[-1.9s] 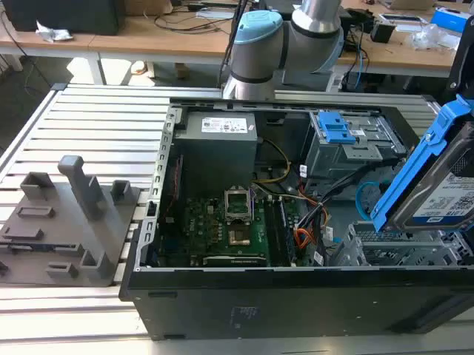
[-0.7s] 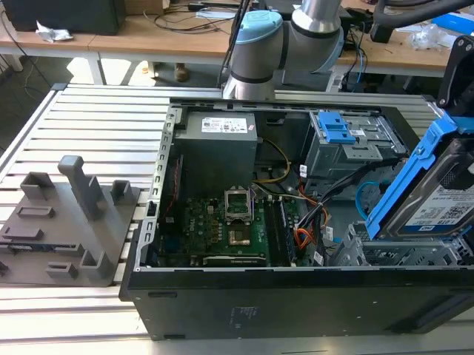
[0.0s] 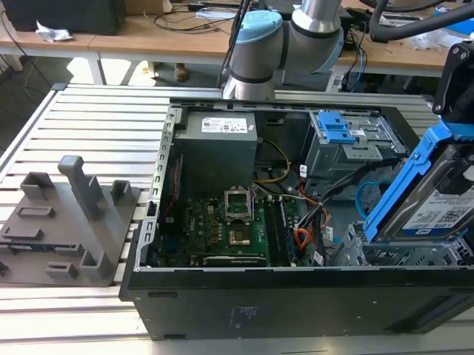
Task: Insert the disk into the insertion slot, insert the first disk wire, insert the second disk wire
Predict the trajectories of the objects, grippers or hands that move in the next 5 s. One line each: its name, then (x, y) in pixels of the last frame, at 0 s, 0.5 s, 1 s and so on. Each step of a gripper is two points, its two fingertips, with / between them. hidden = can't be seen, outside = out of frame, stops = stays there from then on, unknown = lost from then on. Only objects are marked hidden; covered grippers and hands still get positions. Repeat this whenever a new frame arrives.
hard disk in blue caddy: (442, 187) (441, 190) (439, 193) (436, 197) (438, 196) (440, 196) (440, 196) (436, 192) (432, 189) (427, 187) (424, 191)
gripper: (431, 165)/(446, 186) (429, 168)/(444, 189) (427, 171)/(441, 192) (424, 175)/(438, 196) (427, 174)/(441, 195) (429, 174)/(443, 195) (428, 175)/(441, 195) (423, 170)/(436, 189) (420, 169)/(432, 188) (416, 167)/(427, 186) (414, 169)/(425, 188)

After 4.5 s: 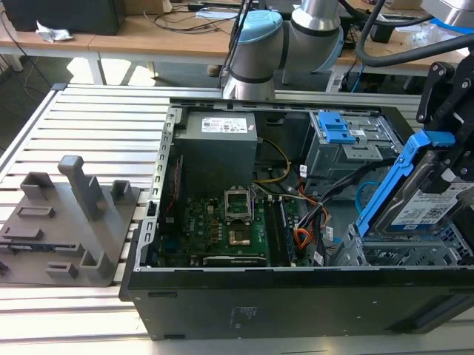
hard disk in blue caddy: (427, 187) (424, 191) (421, 194) (418, 198) (415, 202) (410, 209) (392, 236) (385, 247) stops
gripper: (416, 167)/(427, 186) (414, 169)/(425, 188) (410, 174)/(421, 192) (407, 178)/(418, 197) (404, 184)/(413, 202) (401, 187)/(411, 205) (401, 186)/(411, 205) (400, 184)/(412, 207) (404, 193)/(407, 199) stops

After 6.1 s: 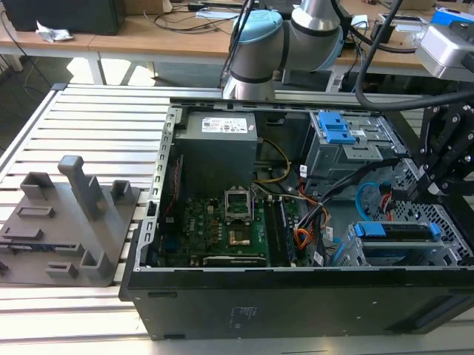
gripper: (416, 197)/(416, 198) (410, 204)/(411, 205) (408, 207)/(408, 208) (405, 211)/(405, 212) (403, 214)/(403, 214) (403, 214)/(403, 215) (402, 214)/(403, 215) (402, 214)/(403, 215) (400, 210)/(405, 219) (398, 206)/(407, 223) (405, 206)/(414, 223)

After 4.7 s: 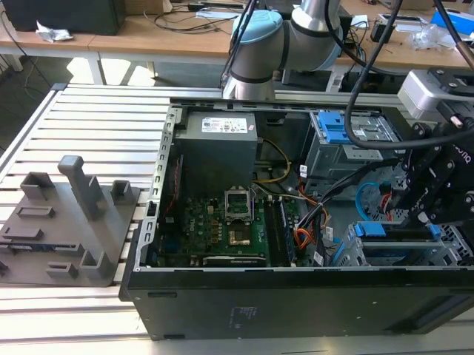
gripper: (399, 206)/(408, 223) (408, 206)/(416, 223) (415, 206)/(425, 223) (418, 206)/(427, 223) (421, 202)/(431, 219) (415, 191)/(425, 207) (412, 184)/(420, 200) (410, 182)/(419, 197) (409, 180)/(417, 195) (407, 181)/(415, 196) (404, 183)/(412, 198)

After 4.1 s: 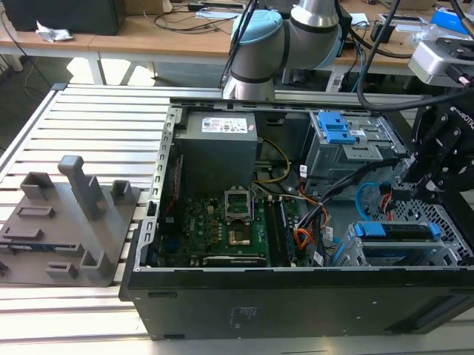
red and orange disk wire with black connector: (390, 202) (390, 202) (390, 202) (390, 202) (390, 202) (391, 202) (391, 203) (395, 209) (398, 212) stops
gripper: (408, 179)/(417, 194) (406, 181)/(414, 196) (403, 184)/(411, 199) (398, 187)/(406, 202) (398, 189)/(406, 203) (400, 193)/(404, 200) (401, 195)/(403, 199) (406, 204)/(409, 209) (410, 212)/(413, 216) stops

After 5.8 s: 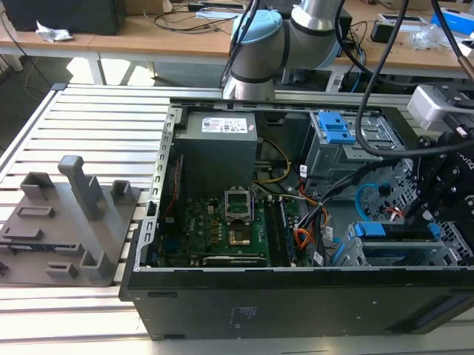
gripper: (411, 216)/(414, 221) (411, 216)/(413, 221) (411, 217)/(413, 222) (410, 217)/(413, 222) (411, 218)/(413, 223) (412, 220)/(414, 225) (411, 221)/(414, 226) (411, 219)/(415, 228) (419, 208)/(424, 216) (428, 204)/(428, 204) (413, 204)/(413, 204)

